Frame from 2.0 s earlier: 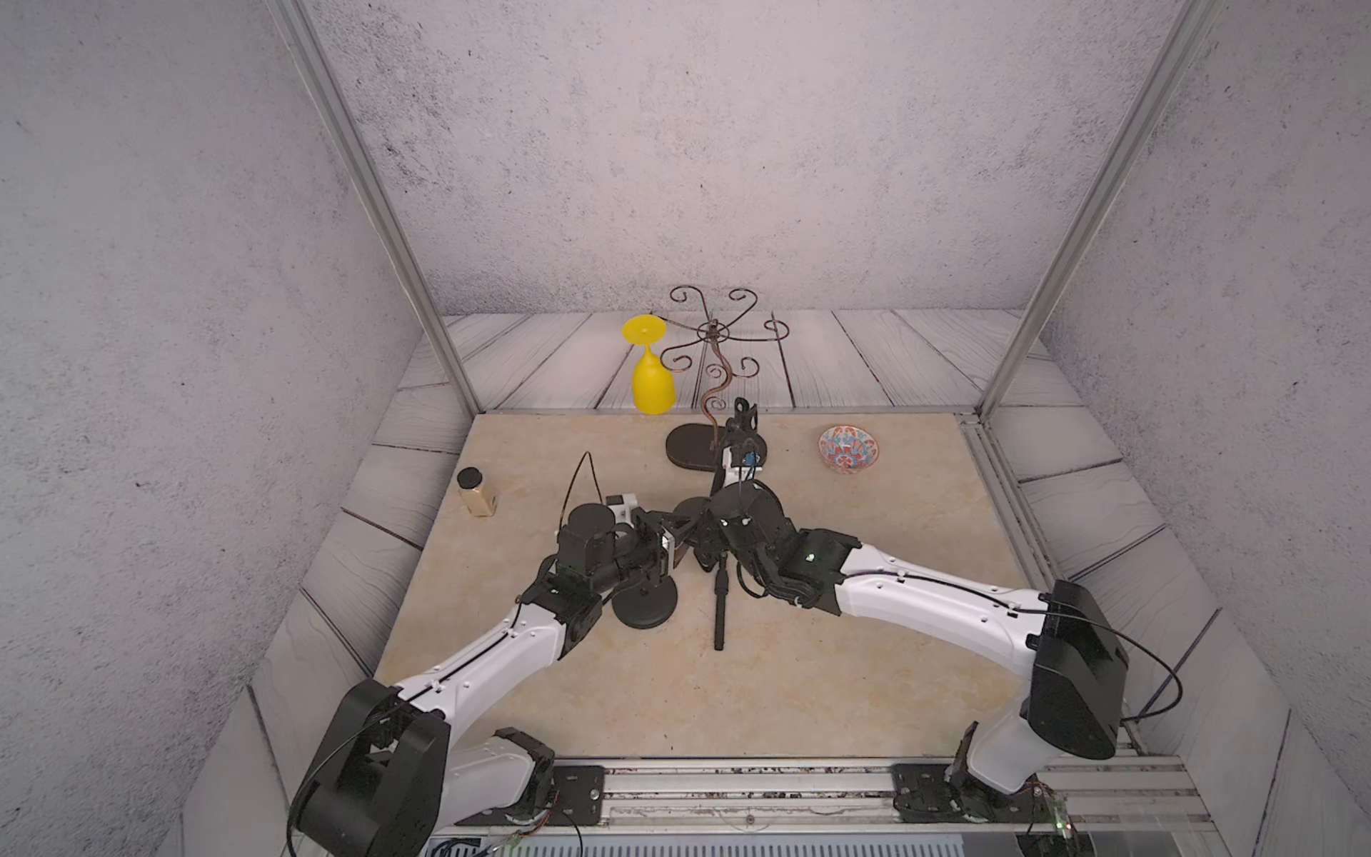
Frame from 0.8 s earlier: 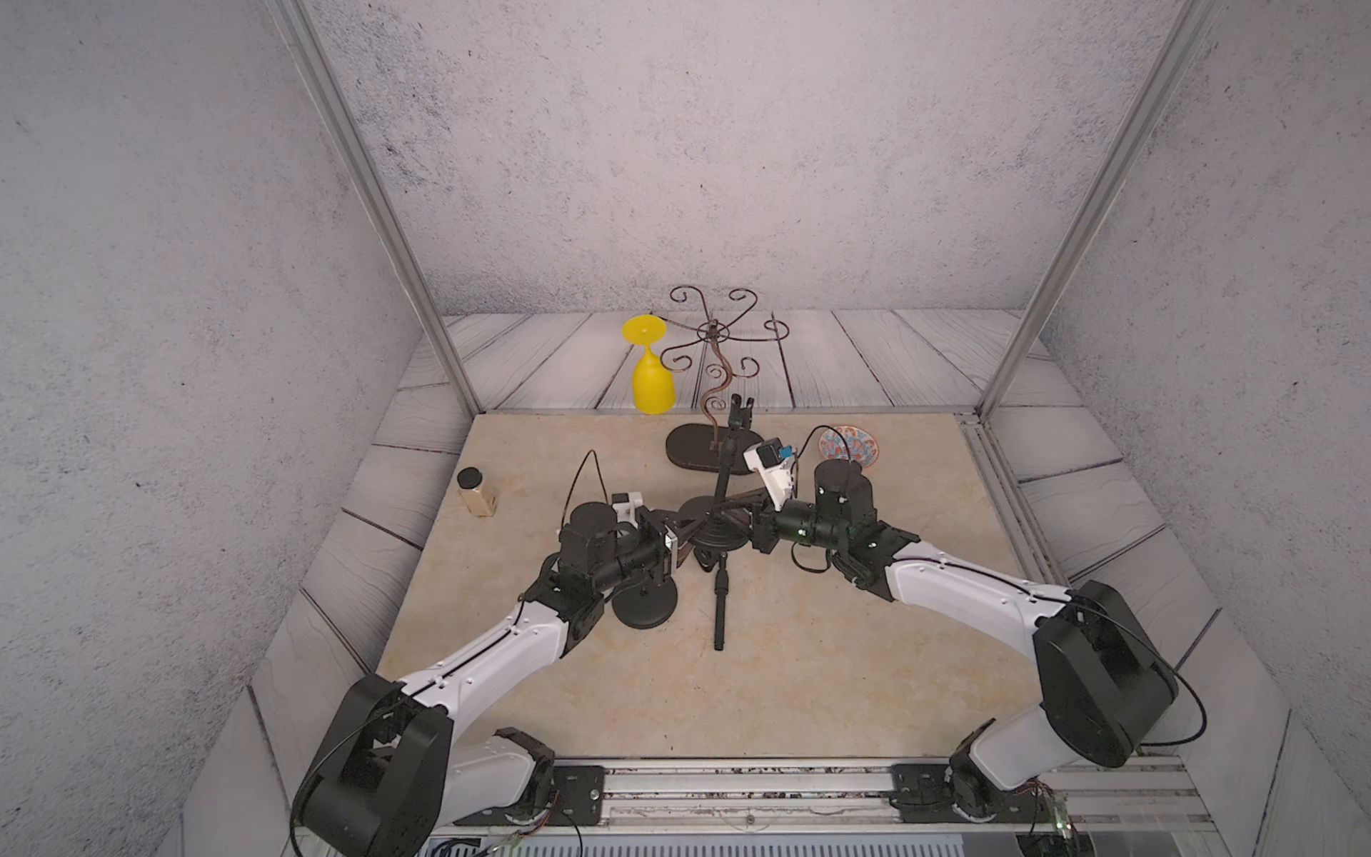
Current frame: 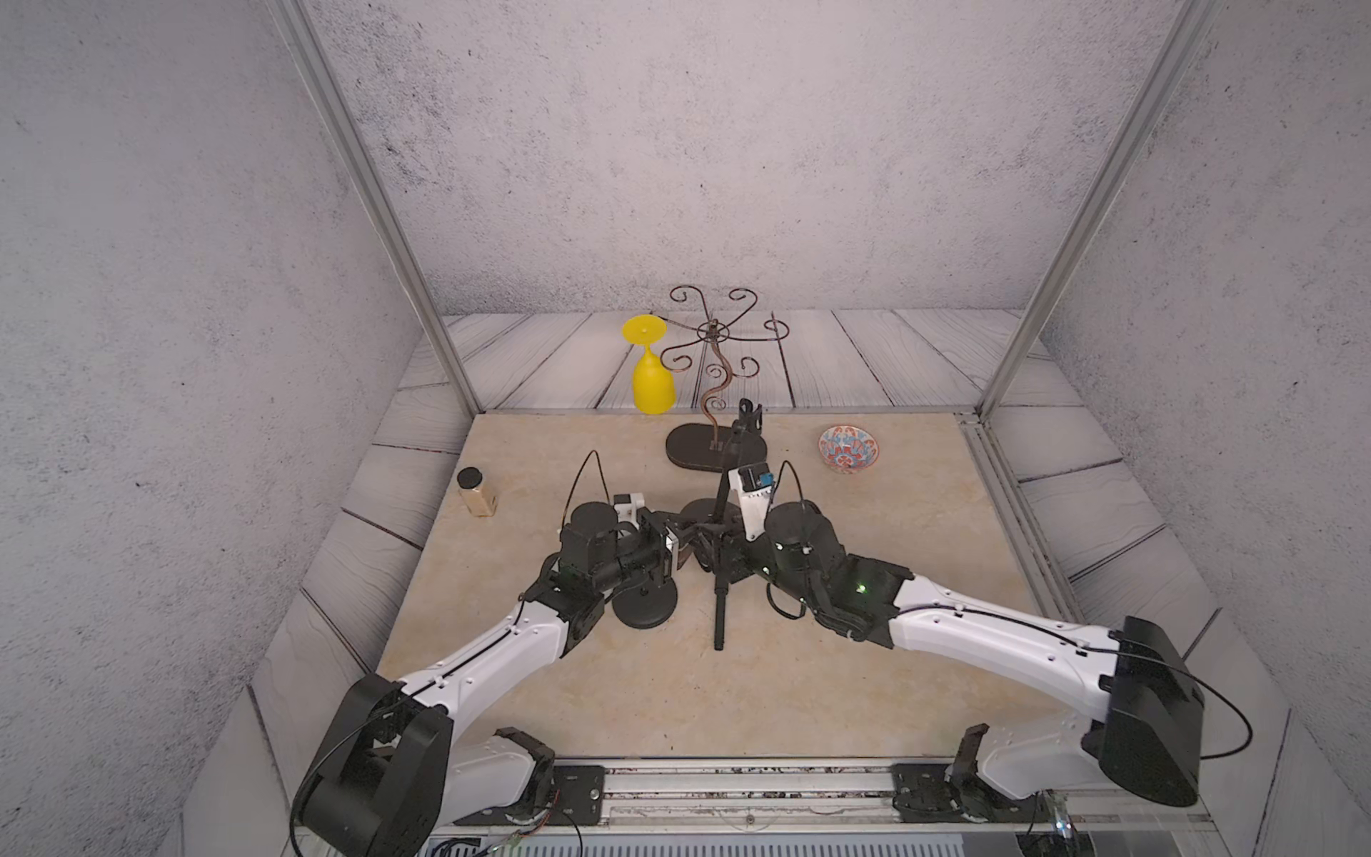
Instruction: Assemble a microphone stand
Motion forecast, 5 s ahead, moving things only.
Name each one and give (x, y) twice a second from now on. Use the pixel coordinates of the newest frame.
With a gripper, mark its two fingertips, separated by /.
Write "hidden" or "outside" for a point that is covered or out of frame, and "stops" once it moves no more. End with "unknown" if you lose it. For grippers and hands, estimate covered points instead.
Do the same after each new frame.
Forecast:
black round stand base: (711, 527) (718, 527) (716, 525) (716, 527) (716, 529) (716, 525) (709, 525) (712, 527) (713, 527) (724, 532) (748, 557)
black pole with microphone clip: (735, 456) (737, 456) (735, 454) (736, 456) (737, 458) (737, 454) (728, 454) (731, 457) (735, 456) (740, 463) (750, 497)
robot's left gripper: (705, 527)/(705, 519) (707, 528)/(708, 520) (706, 526)/(707, 518) (701, 527)/(702, 519) (707, 529)/(707, 521) (706, 526)/(707, 518) (702, 526)/(702, 518) (702, 526)/(702, 518) (706, 527)/(707, 519) (708, 528)/(708, 520) (694, 563)/(703, 535)
robot's right gripper: (697, 526)/(729, 515) (727, 521)/(742, 504) (717, 505)/(720, 500) (708, 505)/(716, 505) (713, 522)/(744, 511) (717, 511)/(728, 496) (706, 504)/(710, 500) (693, 501)/(719, 500) (713, 513)/(742, 498) (719, 477)/(728, 472) (740, 514)/(746, 510)

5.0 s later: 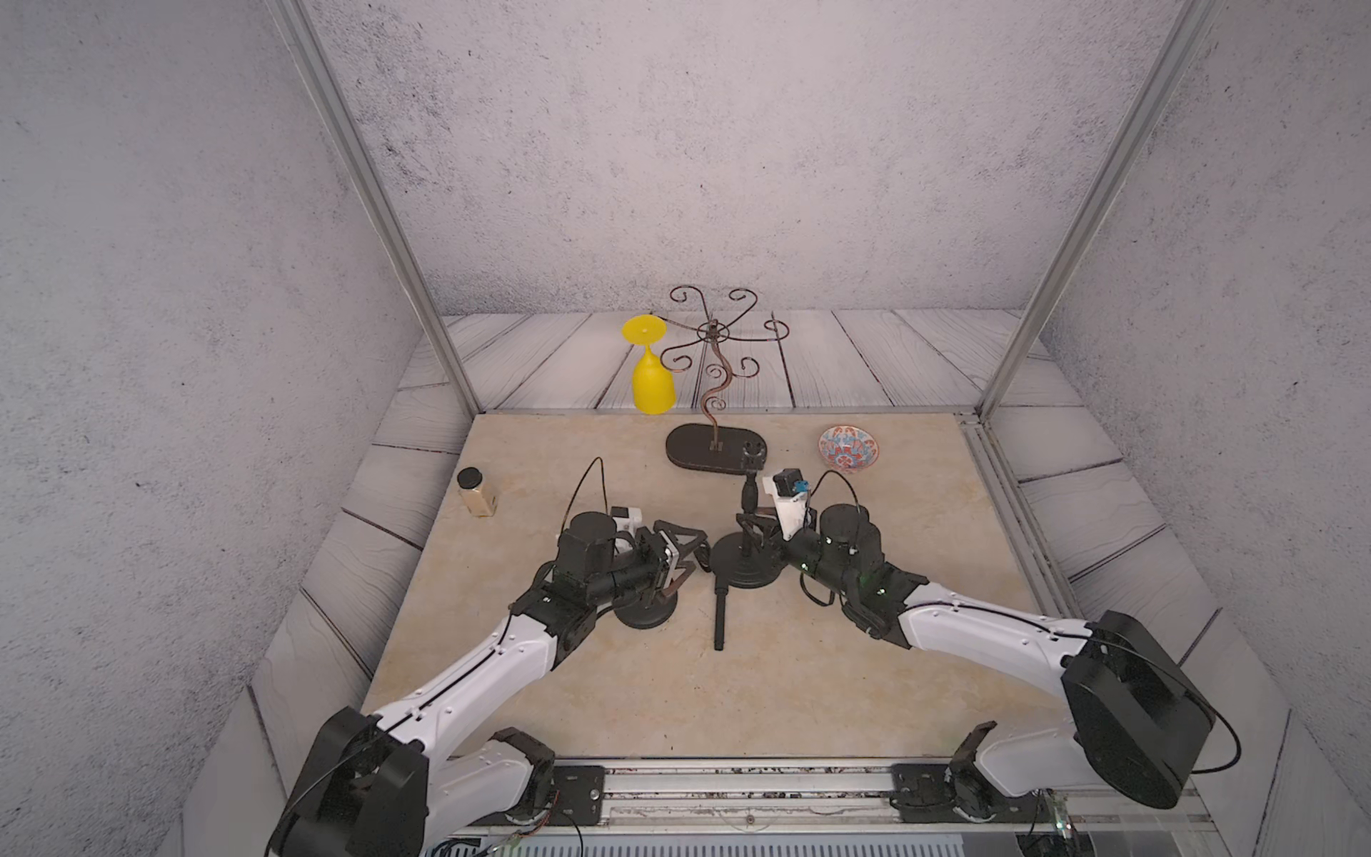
black round stand base: (748, 557) (773, 606) (769, 606) (769, 606) (773, 603) (770, 597) (764, 596) stops
black pole with microphone clip: (750, 497) (769, 546) (773, 557) (773, 552) (780, 542) (782, 533) (780, 531) stops
robot's left gripper: (694, 563)/(703, 535) (688, 568)/(710, 549) (725, 569)/(757, 566) (756, 552)/(789, 559) (776, 543)/(783, 546) (787, 516)/(794, 520) (784, 517)/(790, 521) (777, 509)/(784, 513) stops
robot's right gripper: (740, 514)/(746, 510) (764, 567)/(770, 563) (760, 579)/(780, 563) (773, 595)/(797, 578) (786, 603)/(812, 589) (779, 591)/(805, 574) (770, 567)/(792, 550) (763, 554)/(770, 546) (760, 550)/(771, 546) (747, 578)/(773, 561) (759, 551)/(775, 532)

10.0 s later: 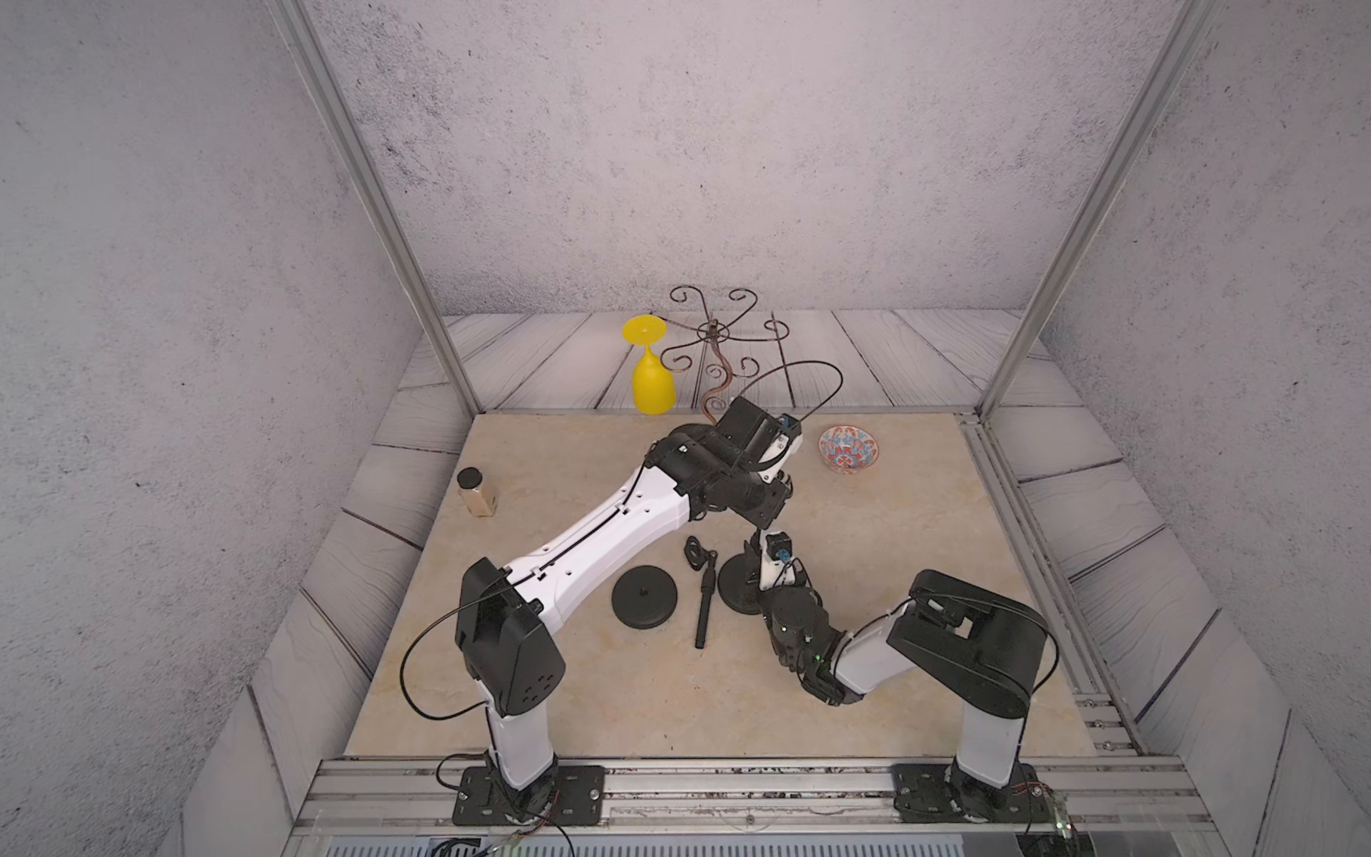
black round stand base: (750, 583) (752, 583) (752, 583) (750, 578) (752, 578) (752, 576) (750, 574) (752, 576) (752, 576) (757, 555) (764, 531)
black pole with microphone clip: (767, 518) (767, 518) (767, 518) (765, 516) (765, 516) (765, 516) (763, 514) (765, 516) (765, 516) (770, 495) (777, 470)
robot's left gripper: (771, 500)/(777, 503) (773, 499)/(779, 503) (771, 498)/(778, 502) (769, 496)/(776, 500) (770, 496)/(776, 500) (769, 496)/(776, 499) (767, 494)/(773, 498) (768, 496)/(775, 500) (748, 490)/(776, 504) (689, 494)/(719, 502) (662, 536)/(692, 541)
robot's right gripper: (745, 545)/(758, 543) (745, 568)/(767, 548) (749, 538)/(755, 530) (750, 529)/(762, 528) (748, 581)/(770, 562) (752, 533)/(757, 526) (750, 529)/(761, 526) (743, 581)/(771, 565) (741, 562)/(763, 546) (749, 534)/(758, 528) (770, 483)/(779, 479)

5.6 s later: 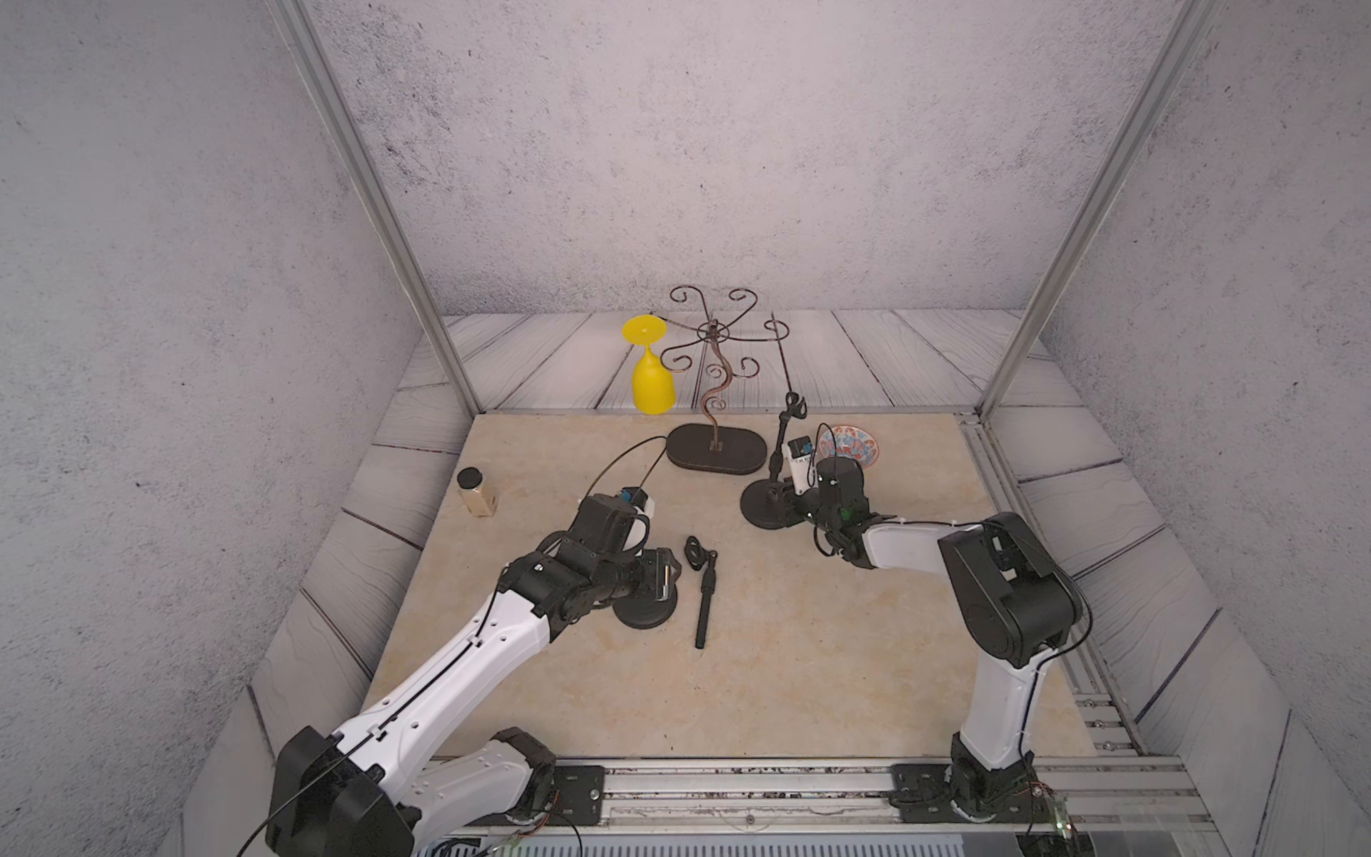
black pole with microphone clip: (705, 587) (705, 587) (705, 587) (705, 587) (722, 587) (757, 578) (757, 567) (749, 575) (749, 562) (751, 544) (740, 546)
black round stand base: (645, 598) (645, 598) (645, 598) (645, 598) (660, 599) (703, 602) stops
robot's left gripper: (649, 569)/(678, 569) (635, 575)/(664, 570) (604, 600)/(633, 585) (601, 608)/(629, 593) (626, 598)/(654, 585) (674, 609)/(703, 603) (692, 542)/(719, 537) (724, 556)/(746, 552) (734, 546)/(745, 544) (750, 521)/(757, 521) (733, 534)/(741, 537)
robot's right gripper: (767, 488)/(783, 482) (778, 521)/(798, 516) (720, 566)/(741, 560) (698, 590)/(721, 587) (722, 605)/(738, 602) (776, 606)/(783, 605) (759, 592)/(765, 589) (751, 601)/(755, 598) (755, 607)/(759, 602) (755, 579)/(760, 573) (725, 575)/(729, 570)

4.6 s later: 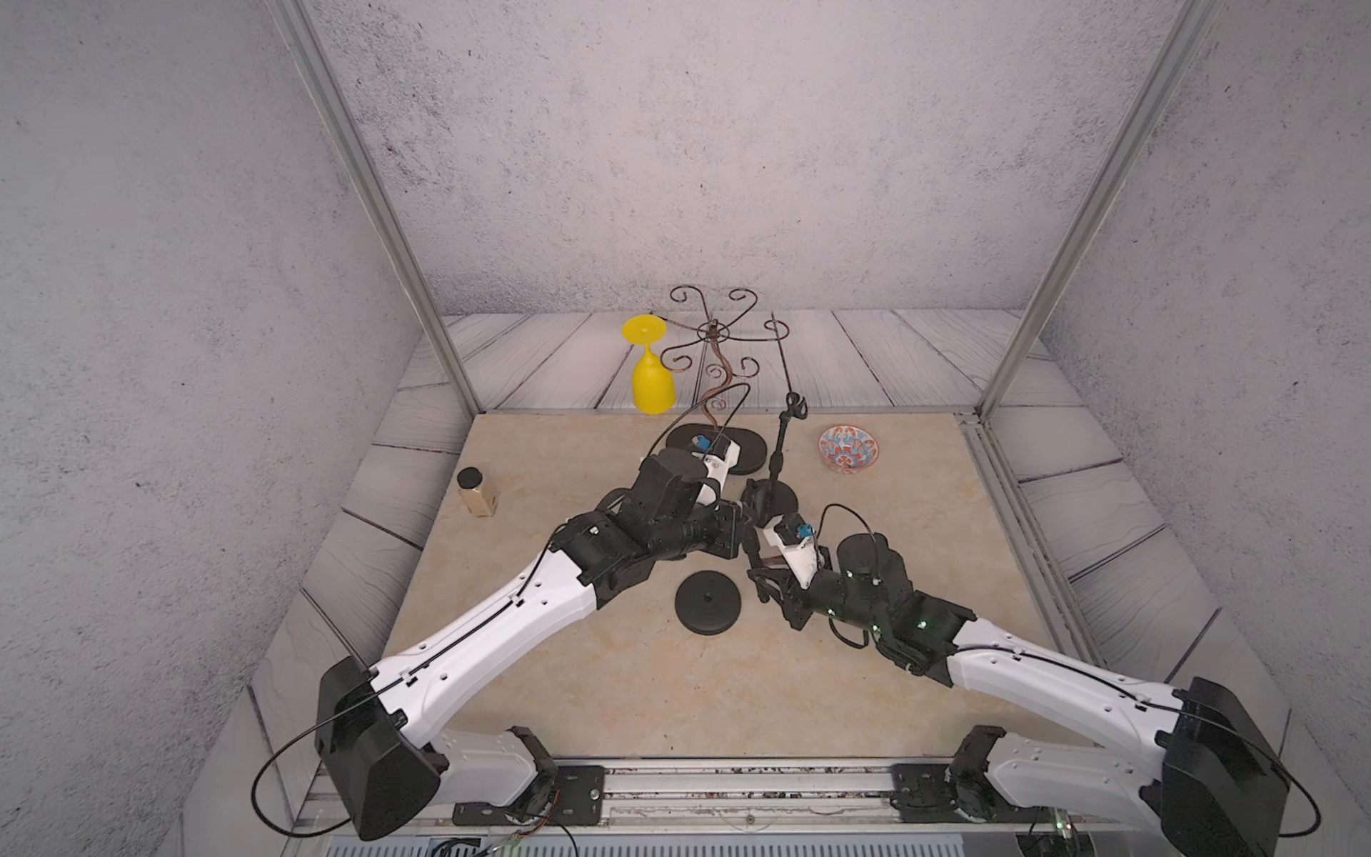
black pole with microphone clip: (752, 540) (738, 547) (723, 554) (718, 557) (718, 557) (714, 554) stops
robot's left gripper: (749, 516)/(756, 518) (730, 536)/(737, 539) (714, 544)/(722, 547) (717, 538)/(724, 541) (719, 539)/(726, 542) (716, 539)/(723, 542) (705, 539)/(712, 542) (708, 544)/(715, 547) (713, 541)/(720, 545) (710, 539)/(717, 543) (700, 539)/(707, 541)
robot's right gripper: (751, 570)/(756, 564) (720, 576)/(725, 570) (705, 584)/(709, 579) (703, 579)/(707, 573) (707, 582)/(711, 576) (706, 579)/(710, 573) (704, 568)/(711, 566) (709, 609)/(729, 589) (707, 581)/(713, 570) (702, 571)/(706, 566) (689, 595)/(710, 577)

